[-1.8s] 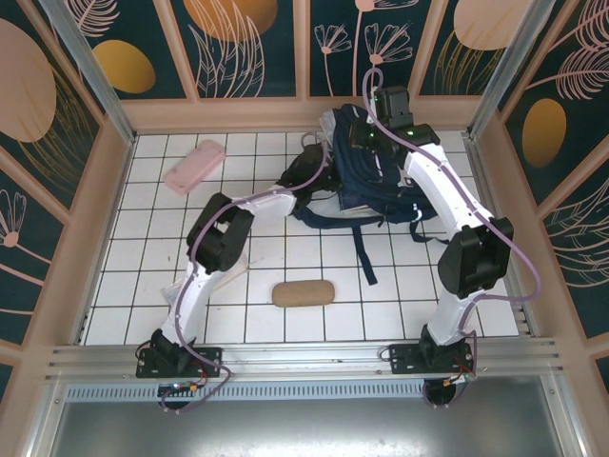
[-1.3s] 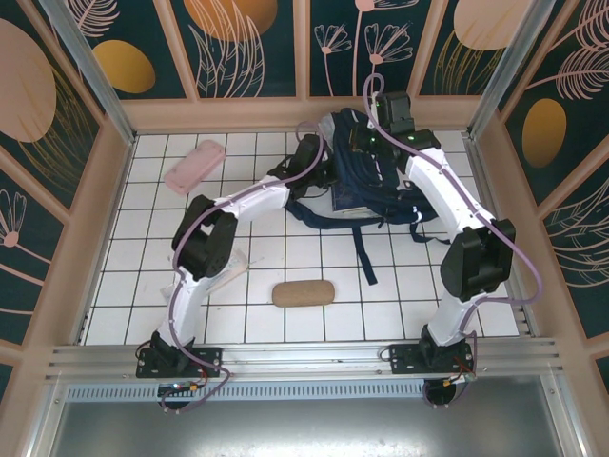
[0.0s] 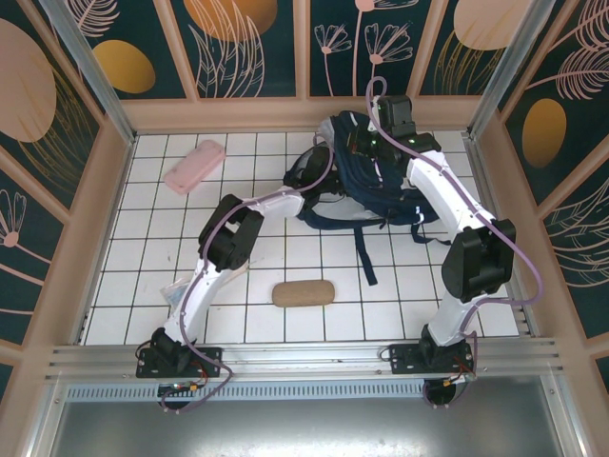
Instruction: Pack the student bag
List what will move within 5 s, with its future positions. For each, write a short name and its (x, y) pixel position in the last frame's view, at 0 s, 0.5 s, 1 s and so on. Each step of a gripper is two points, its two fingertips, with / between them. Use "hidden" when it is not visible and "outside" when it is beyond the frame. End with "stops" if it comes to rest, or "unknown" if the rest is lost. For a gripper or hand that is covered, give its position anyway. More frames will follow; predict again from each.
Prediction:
pink pencil case: (195, 167) (195, 167) (195, 167) (195, 167) (195, 168) (197, 172) (202, 203) (201, 220) (199, 219) (197, 213) (200, 205)
robot's left gripper: (366, 181)/(377, 169) (354, 187)/(368, 171) (289, 193)/(311, 178) (224, 174)/(246, 158) (178, 167)/(194, 147) (181, 179)/(195, 159) (228, 207)/(239, 186) (198, 224)/(210, 200) (197, 238)/(207, 215) (198, 237)/(207, 218) (204, 221)/(209, 212)
robot's right gripper: (351, 141)/(352, 141) (351, 141)/(352, 141) (341, 150)/(341, 150) (338, 150)/(339, 150) (327, 160)/(328, 160) (303, 164)/(317, 164) (275, 177)/(288, 177) (238, 191)/(249, 190) (223, 209)/(231, 207) (219, 220)/(224, 218) (221, 219)/(226, 217)

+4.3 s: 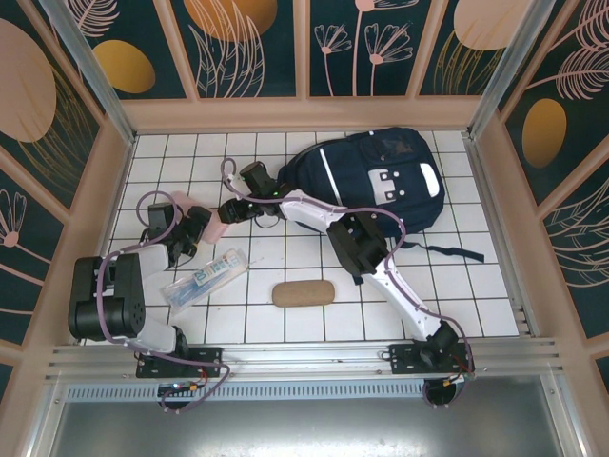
pink pencil case: (197, 216) (198, 208) (204, 200) (210, 193) (222, 188) (262, 185) (302, 182) (326, 182) (327, 187) (327, 192) (328, 194)
robot's left gripper: (198, 238)/(208, 216) (201, 228)/(208, 213) (206, 218)/(209, 212) (208, 210)/(211, 204) (218, 207)/(221, 201) (269, 194)/(272, 189) (324, 196)/(328, 191) (323, 197)/(328, 192) (315, 206)/(337, 192) (269, 196)/(294, 180) (250, 219)/(272, 210)
robot's right gripper: (219, 219)/(225, 217) (222, 217)/(226, 215) (228, 214)/(236, 212) (297, 157)/(314, 156) (314, 182)/(315, 182) (339, 145)/(339, 145) (353, 137)/(353, 137) (352, 140)/(353, 140) (351, 141)/(351, 141) (345, 147)/(346, 147) (335, 155)/(336, 155)

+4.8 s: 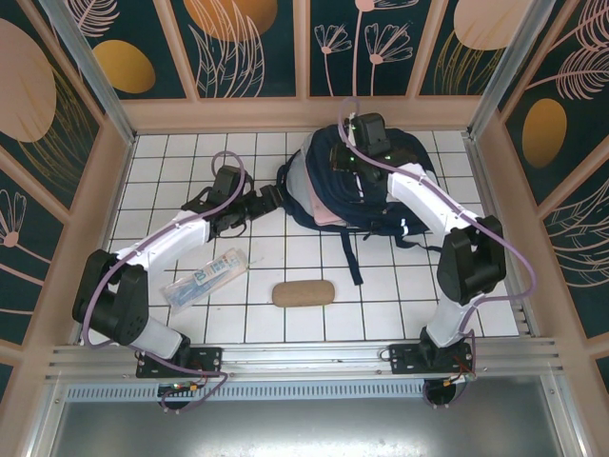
brown glasses case: (304, 293) (304, 293) (304, 293) (304, 293) (304, 293) (304, 293) (303, 292) (301, 289) (300, 286) (297, 248) (300, 210)
robot's left gripper: (248, 212)/(274, 199) (278, 218)/(294, 211) (315, 215)/(325, 211) (316, 201)/(328, 195) (294, 201)/(315, 195) (280, 230)/(302, 235) (287, 266)/(309, 288) (287, 279)/(307, 305) (292, 283)/(305, 300) (286, 257)/(301, 268) (294, 182)/(311, 184)

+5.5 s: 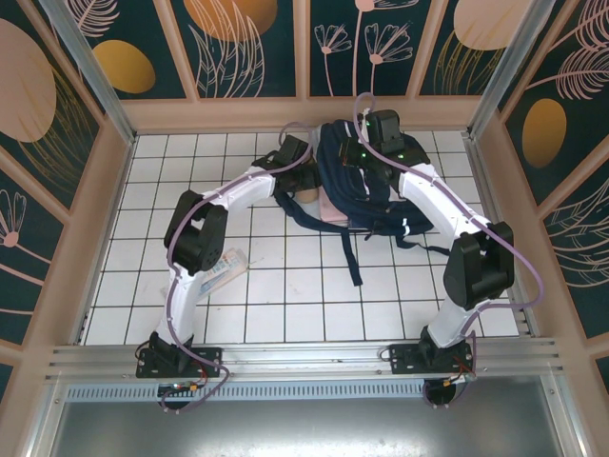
clear packet of blue pens: (205, 280) (205, 280) (205, 280) (205, 280) (205, 280) (207, 279) (222, 257) (246, 226) (258, 223) (271, 221) (275, 219)
robot's left gripper: (298, 181)/(314, 178) (289, 182)/(317, 177) (268, 168)/(299, 160) (194, 216)/(221, 195) (180, 223)/(207, 201) (179, 226)/(207, 205) (202, 214)/(229, 198) (244, 207)/(264, 197) (257, 214)/(271, 207) (267, 213)/(272, 210) (270, 212)/(270, 212)
robot's right gripper: (345, 150)/(346, 150) (345, 150)/(346, 150) (340, 149)/(349, 151) (274, 192)/(281, 190) (244, 249)/(250, 247) (243, 259)/(243, 259) (258, 229)/(259, 229) (282, 198)/(283, 198) (293, 178)/(293, 178) (289, 179)/(290, 179) (290, 178)/(301, 174)

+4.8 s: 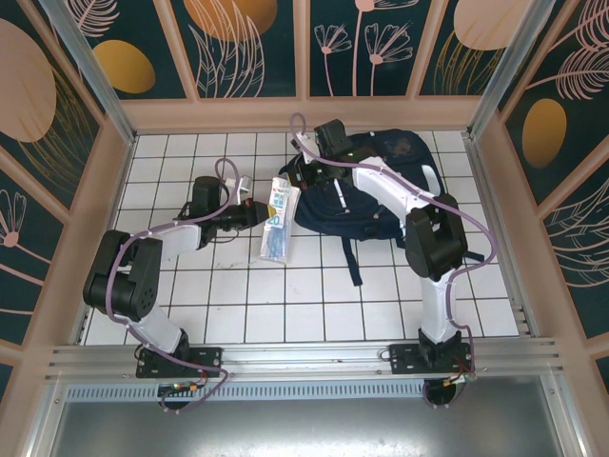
clear packet of blue pens: (279, 220) (271, 216) (268, 208) (268, 204) (269, 201) (270, 198) (270, 194) (299, 187) (336, 178) (338, 189) (339, 191)
robot's left gripper: (273, 212)/(273, 212) (263, 208)/(263, 208) (260, 200)/(260, 200) (260, 197)/(260, 197) (260, 194)/(260, 194) (260, 193)/(260, 192) (260, 189)/(260, 189) (288, 184)/(288, 184) (326, 176)/(326, 176) (314, 183)/(331, 175) (271, 176)/(288, 168)
robot's right gripper: (290, 179)/(291, 179) (307, 172)/(321, 168) (317, 178)/(328, 175) (317, 179)/(318, 179) (324, 162)/(325, 162) (306, 177)/(319, 174) (318, 178)/(318, 178) (347, 141)/(348, 141) (353, 139)/(354, 139) (349, 145)/(350, 145) (331, 161)/(343, 161)

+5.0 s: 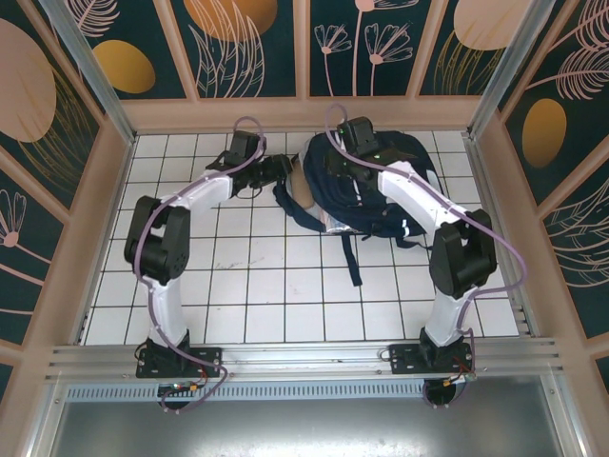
navy blue backpack: (360, 184) (362, 185) (351, 183) (334, 181) (332, 181) (333, 182) (331, 180) (329, 179) (327, 180) (326, 190) (335, 195)
brown glasses case: (304, 181) (304, 182) (304, 202) (321, 219) (325, 222) (324, 221) (320, 219) (316, 217) (317, 219) (325, 227) hidden
clear packet of blue pens: (339, 191) (337, 198) (332, 210) (346, 212) (348, 211) (346, 210) (341, 209) (335, 208) (338, 208) (344, 211) hidden
robot's left gripper: (271, 175)/(287, 168) (284, 179)/(285, 179) (275, 210)/(276, 210) (304, 243)/(310, 241) (298, 228)/(320, 224) (272, 200)/(294, 196) (278, 201)/(299, 197) (274, 192)/(295, 188) (261, 178)/(280, 176) (287, 209)/(289, 208) (311, 195)/(325, 194)
robot's right gripper: (331, 161)/(343, 161) (331, 197)/(348, 199) (339, 224)/(355, 226) (348, 204)/(364, 205) (379, 205)/(394, 211) (398, 235)/(401, 238) (371, 209)/(374, 211) (368, 205)/(373, 210) (373, 220)/(381, 229) (387, 201)/(393, 210) (409, 200)/(416, 210)

